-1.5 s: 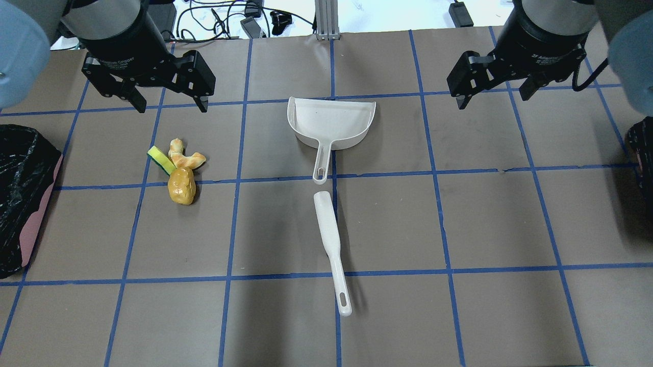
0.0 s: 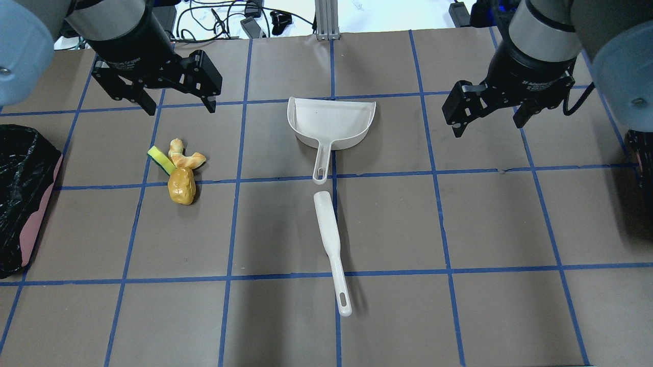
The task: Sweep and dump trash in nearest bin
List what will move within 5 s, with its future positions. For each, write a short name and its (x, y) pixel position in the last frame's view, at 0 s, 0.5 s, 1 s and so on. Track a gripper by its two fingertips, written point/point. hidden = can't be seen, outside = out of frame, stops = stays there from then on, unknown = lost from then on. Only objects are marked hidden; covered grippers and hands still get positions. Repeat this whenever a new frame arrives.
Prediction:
white dustpan: (331, 127) (331, 127) (331, 127) (331, 127) (331, 127) (331, 127) (331, 127) (331, 127) (331, 127) (331, 123) (317, 115)
robot's left gripper: (157, 112)/(212, 109) (157, 111)/(212, 109) (155, 110)/(210, 107) (151, 110)/(207, 107) (166, 96)/(216, 90) (229, 97)/(269, 89) (283, 119)/(321, 115) (308, 151)/(343, 151) (311, 160)/(342, 161) (320, 160)/(332, 160) (301, 148)/(313, 150)
robot's right gripper: (457, 133)/(513, 125) (418, 157)/(472, 146) (374, 206)/(423, 191) (342, 250)/(386, 233) (316, 273)/(357, 255) (325, 289)/(364, 272) (321, 297)/(359, 281) (323, 299)/(355, 285) (326, 300)/(354, 288) (329, 301)/(352, 292) (333, 300)/(349, 293)

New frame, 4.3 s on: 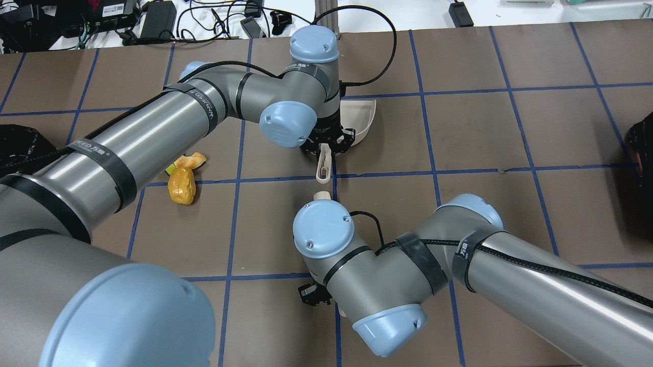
white dustpan: (332, 125) (330, 119) (290, 108) (245, 96) (187, 95) (126, 112) (103, 139) (102, 154) (108, 159) (112, 163) (113, 162)
white hand brush: (332, 249) (332, 249) (328, 246) (324, 244) (323, 230) (325, 217) (323, 214) (310, 203) (290, 188) (261, 173) (230, 171)
robot's left gripper: (318, 160)/(334, 160) (316, 156)/(329, 156) (265, 132)/(276, 136) (203, 120)/(212, 125) (135, 111)/(140, 119) (66, 115)/(64, 126) (40, 126)/(34, 137) (49, 141)/(44, 152) (54, 150)/(49, 160) stops
robot's right gripper: (328, 300)/(352, 290) (331, 301)/(352, 293) (334, 298)/(346, 293) (332, 292)/(345, 289) (321, 278)/(334, 278) (318, 261)/(331, 263) (313, 258)/(325, 261) (306, 247)/(318, 252) (274, 218)/(285, 225) (239, 204)/(249, 212) (196, 198)/(206, 206)

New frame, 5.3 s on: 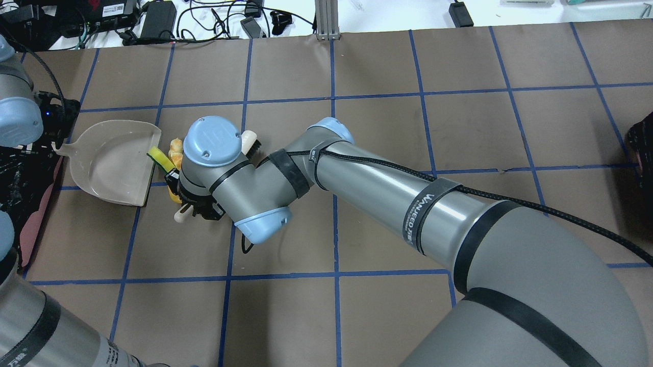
white hand brush: (217, 174) (206, 193) (194, 211) (184, 203) (174, 188) (165, 173) (146, 172) (124, 176) (115, 174) (149, 155) (184, 136)
yellow-brown potato: (182, 187) hidden (182, 187) hidden hidden hidden hidden hidden hidden hidden (118, 174)
yellow-green sponge: (161, 160) (161, 160) (161, 160) (159, 156) (157, 151) (155, 145) (144, 145) (131, 147) (121, 149) stops
curved croissant piece: (186, 156) (186, 156) (186, 156) (180, 152) (172, 147) (164, 142) hidden hidden hidden hidden hidden
robot's right gripper: (187, 205)/(196, 212) (174, 223)/(182, 231) (160, 242)/(169, 251) (154, 244)/(163, 252) (147, 220)/(157, 226) (146, 208)/(156, 213) (125, 203)/(136, 209) (92, 217)/(103, 222) (83, 214)/(94, 220) (139, 190)/(149, 196) (167, 172)/(177, 178)

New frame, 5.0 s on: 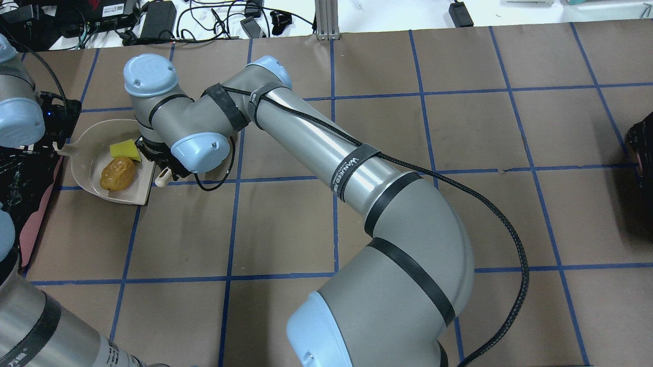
white dustpan: (113, 161) (113, 161) (113, 161) (113, 161) (113, 161) (100, 154) (83, 145) (10, 144) hidden hidden hidden
white hand brush: (184, 136) (188, 139) (180, 139) (150, 159) (133, 162) (165, 141) (207, 115) (264, 123) (280, 154) (299, 189) (318, 214)
yellow-brown potato: (118, 174) (118, 174) (118, 174) (116, 175) hidden hidden (93, 159) (17, 162) hidden hidden hidden
yellow-green sponge: (126, 151) (126, 151) (125, 151) (108, 155) hidden hidden (75, 144) (1, 145) hidden hidden hidden
curved croissant piece: hidden hidden hidden hidden hidden hidden (105, 128) (32, 127) hidden hidden hidden
robot's left gripper: (58, 150)/(54, 160) (58, 150)/(54, 160) (59, 150)/(55, 161) (59, 151)/(55, 161) (59, 151)/(55, 161) (56, 148)/(52, 158) (32, 143)/(29, 155) outside outside outside outside
robot's right gripper: (167, 172)/(177, 178) (173, 175)/(183, 179) (166, 173)/(176, 177) (136, 196)/(147, 199) (113, 203)/(125, 206) (147, 178)/(159, 181) (197, 151)/(209, 155) (250, 164)/(263, 167) (265, 197)/(278, 201) (287, 236)/(300, 240) (305, 261)/(318, 265)

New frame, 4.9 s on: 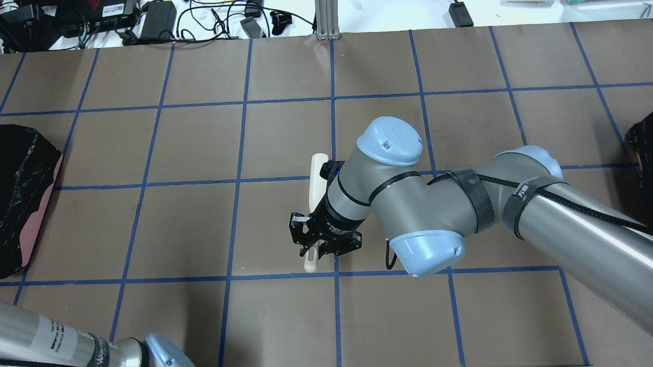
white dustpan: hidden hidden hidden hidden (7, 52) (51, 47) (109, 48) (167, 58) (232, 71) (284, 86) (314, 103)
white hand brush: (316, 210) (321, 225) (326, 234) (330, 234) (334, 235) (333, 236) (333, 237) (333, 238) (330, 241) stops
robot's left gripper: outside outside outside outside outside outside (48, 74)/(57, 84) (130, 91)/(142, 96) (214, 106)/(226, 106) (264, 119)/(277, 118) (298, 135)/(311, 135)
robot's right gripper: (301, 253)/(314, 257) (313, 277)/(325, 280) (318, 282)/(331, 284) (327, 279)/(339, 282) (323, 280)/(335, 283) (323, 281)/(335, 284) (324, 283)/(336, 286) (325, 284)/(337, 286) (326, 284)/(339, 287) (323, 283)/(343, 287) (324, 272)/(350, 278)

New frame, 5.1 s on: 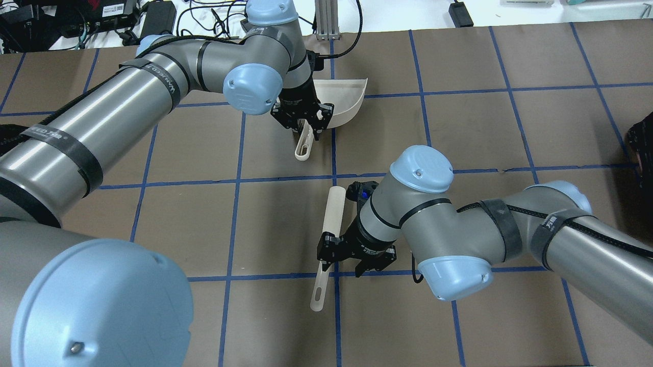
white dustpan: (322, 107) (327, 113) (330, 117) (334, 122) stops
robot's left gripper: (304, 138)/(316, 139) (313, 146)/(326, 145) (316, 151)/(329, 150) (324, 156)/(337, 155) (322, 157)/(341, 156) (305, 142)/(343, 136) (273, 143)/(318, 137) (243, 172)/(297, 166) (208, 152)/(261, 146) (142, 123)/(196, 121) (136, 127)/(191, 127)
robot's right gripper: (325, 268)/(354, 274) (346, 251)/(386, 252) (375, 224)/(420, 218) (427, 177)/(475, 169) (443, 142)/(495, 135) (445, 133)/(499, 125) stops

